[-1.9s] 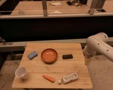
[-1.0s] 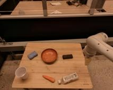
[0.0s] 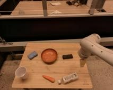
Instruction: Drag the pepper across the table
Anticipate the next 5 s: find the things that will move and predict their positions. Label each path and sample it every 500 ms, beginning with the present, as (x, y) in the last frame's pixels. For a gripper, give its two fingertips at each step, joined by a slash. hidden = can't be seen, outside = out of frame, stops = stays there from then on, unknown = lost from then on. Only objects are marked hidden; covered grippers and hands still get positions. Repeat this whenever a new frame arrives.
robot's right gripper: (83, 66)/(79, 54) (79, 69)/(76, 56) (77, 71)/(73, 58) (73, 74)/(69, 60) (69, 76)/(65, 62) (66, 78)/(62, 64) (64, 81)/(60, 66) (62, 83)/(58, 68) (60, 83)/(57, 70) (60, 85)/(57, 71) (59, 85)/(57, 71)

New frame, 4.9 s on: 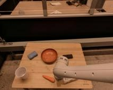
robot's right gripper: (59, 85)/(57, 71) (58, 86)/(57, 72) (57, 86)/(56, 73) (56, 87)/(55, 74) (55, 87)/(55, 74) (55, 87)/(54, 74) (54, 87)/(54, 74) (54, 87)/(54, 74) (54, 87)/(54, 75) stops

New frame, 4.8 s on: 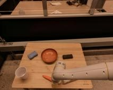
robot's right gripper: (53, 87)/(55, 75) (53, 86)/(55, 74) (53, 86)/(55, 74) (53, 86)/(55, 74) (53, 86)/(55, 74) (53, 86)/(55, 74) (52, 85)/(54, 74) (52, 85)/(54, 74) (52, 85)/(54, 74) stops

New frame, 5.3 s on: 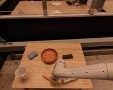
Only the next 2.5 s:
robot's right gripper: (52, 83)/(54, 74) (52, 82)/(54, 74) (52, 82)/(55, 74) (52, 81)/(55, 74) (52, 81)/(56, 73) (52, 81)/(56, 72)

